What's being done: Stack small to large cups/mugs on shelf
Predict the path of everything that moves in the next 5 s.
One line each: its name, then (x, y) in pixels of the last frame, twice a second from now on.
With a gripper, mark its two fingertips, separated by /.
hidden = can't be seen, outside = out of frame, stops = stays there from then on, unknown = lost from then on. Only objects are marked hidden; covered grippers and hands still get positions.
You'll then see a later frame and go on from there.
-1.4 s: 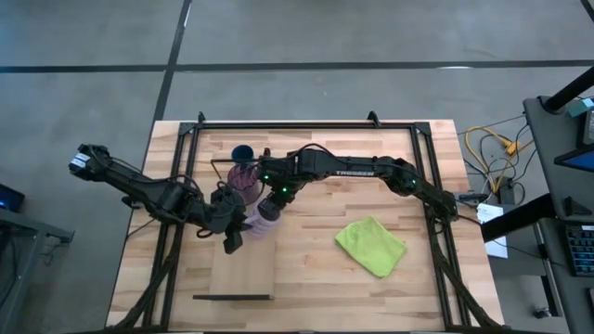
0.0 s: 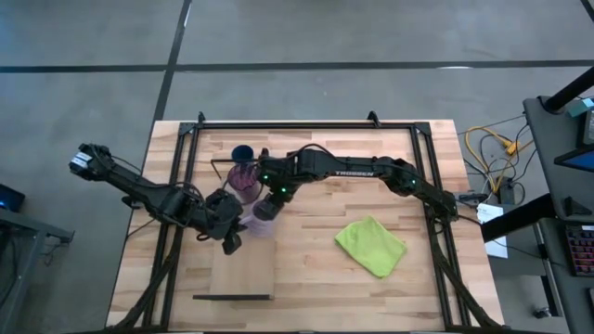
lavender mug: (258, 220) (257, 222) (255, 224) (254, 225) (253, 225) (253, 228) (251, 229) (248, 228) stops
robot's left gripper: (246, 223)/(247, 224) (243, 225)/(244, 227) (243, 229)/(243, 231) (239, 232)/(240, 234) (237, 235)/(238, 237) (236, 236)/(237, 237) (236, 237)/(237, 239) (234, 236)/(235, 238) (230, 234)/(231, 236) stops
robot's right gripper: (269, 210)/(271, 208) (264, 209)/(266, 206) (262, 211)/(264, 209) (260, 215)/(263, 211) (259, 215)/(262, 211) (260, 216)/(263, 213) (260, 219)/(263, 216) (259, 219)/(263, 213) (261, 218)/(265, 213) (261, 218)/(265, 212) (269, 221)/(273, 215)

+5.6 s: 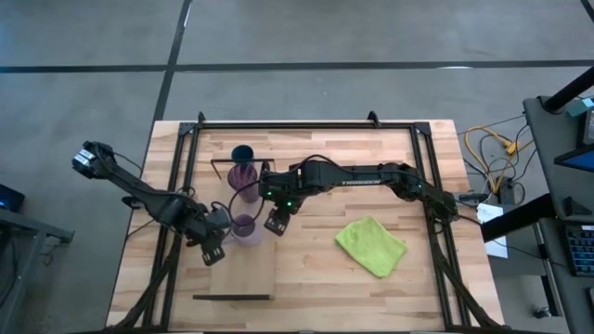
teal cup: (243, 157) (243, 157) (243, 157) (243, 157) (243, 157) (243, 157) (243, 157) (243, 157) (243, 157) (241, 157) (232, 148)
robot's left gripper: (219, 241)/(221, 246) (196, 212)/(198, 217) (185, 132)/(190, 137) (208, 122)/(212, 126) (236, 101)/(241, 104) (229, 121)/(232, 124) (230, 133)/(232, 137) (230, 142)/(233, 145) (233, 143)/(236, 146) (233, 148)/(236, 151) (228, 139)/(228, 139)
robot's right gripper: (274, 221)/(278, 215) (282, 218)/(285, 211) (292, 191)/(296, 185) (294, 174)/(298, 169) (296, 180)/(301, 176) (302, 173)/(306, 168) (303, 167)/(307, 163) stops

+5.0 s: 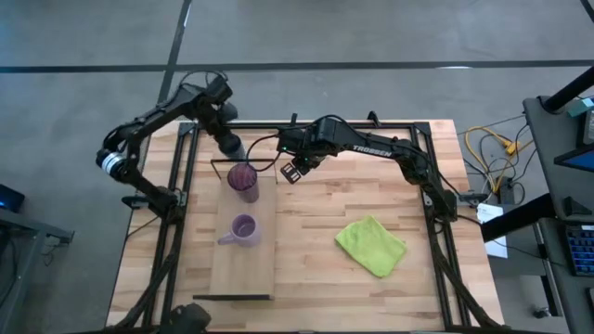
teal cup: (232, 148) (191, 122) (180, 147) (195, 149) (229, 152) (251, 184) (248, 226) (245, 257) (239, 263) (238, 271) (236, 273)
robot's left gripper: (228, 139)/(228, 139) (182, 109)/(182, 109) (167, 142)/(167, 142) (184, 137)/(184, 137) (216, 137)/(216, 137) (243, 164)/(243, 164) (243, 207)/(243, 207) (235, 240)/(235, 240) (231, 250)/(231, 250) (233, 260)/(233, 260) (228, 264)/(228, 264)
robot's right gripper: (302, 166)/(306, 162) (302, 164)/(306, 160) (303, 162)/(306, 158) (302, 162)/(306, 158) (313, 149)/(317, 146) (321, 137)/(325, 134) (321, 137)/(325, 134) (324, 141)/(327, 137) stops

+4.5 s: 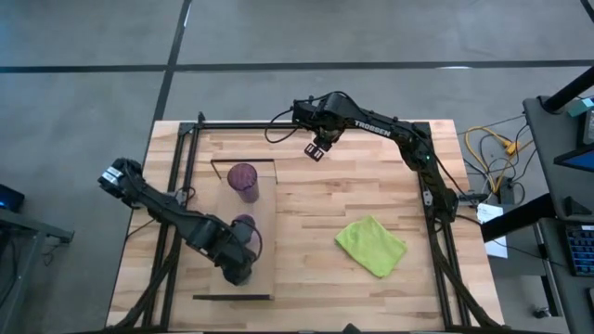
robot's left gripper: (233, 260)/(233, 260) (228, 264)/(228, 264) (229, 263)/(232, 268) (230, 260)/(233, 265) (209, 220)/(212, 224) (210, 155)/(213, 160) (201, 159)/(203, 163) (202, 161)/(203, 166) (208, 173)/(208, 178) (223, 191)/(223, 196) (229, 197)/(229, 202)
robot's right gripper: (326, 144)/(329, 140) (326, 144)/(329, 140) (326, 144)/(329, 140) (325, 144)/(328, 140) (319, 158)/(322, 154) (322, 166)/(324, 159) (335, 179)/(336, 174) (352, 181)/(352, 175) (348, 188)/(348, 183) (357, 190)/(357, 186) (358, 190)/(357, 186)

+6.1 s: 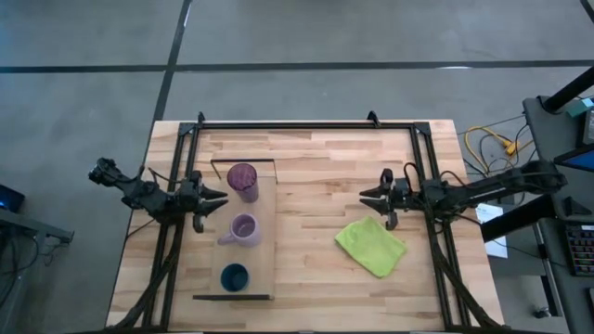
robot's right gripper: (358, 198)/(358, 193) (364, 201)/(364, 196) (369, 201)/(369, 196) stops

